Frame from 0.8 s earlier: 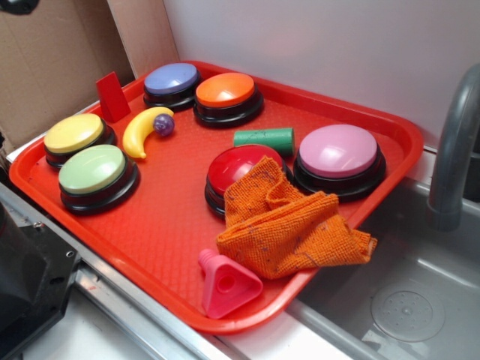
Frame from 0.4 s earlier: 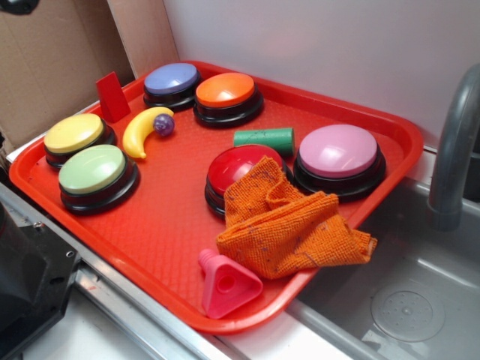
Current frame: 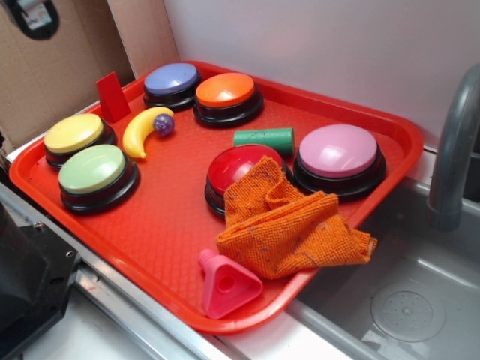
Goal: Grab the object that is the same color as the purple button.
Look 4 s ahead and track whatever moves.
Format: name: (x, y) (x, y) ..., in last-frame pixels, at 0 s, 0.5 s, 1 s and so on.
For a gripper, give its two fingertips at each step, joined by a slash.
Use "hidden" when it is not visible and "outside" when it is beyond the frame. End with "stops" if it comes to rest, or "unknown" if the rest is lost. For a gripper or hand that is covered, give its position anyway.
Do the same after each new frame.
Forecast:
small purple ball: (163, 124) (163, 124) (163, 124) (163, 124) (163, 124) (162, 124) hidden hidden (123, 70)
robot's right gripper: (34, 15)/(55, 33) (102, 35)/(106, 66) (136, 69)/(138, 102) (155, 95)/(159, 127) (162, 112)/(165, 143) (168, 116)/(170, 146) (172, 119)/(173, 138) (153, 86)/(160, 104) (137, 68)/(151, 82)

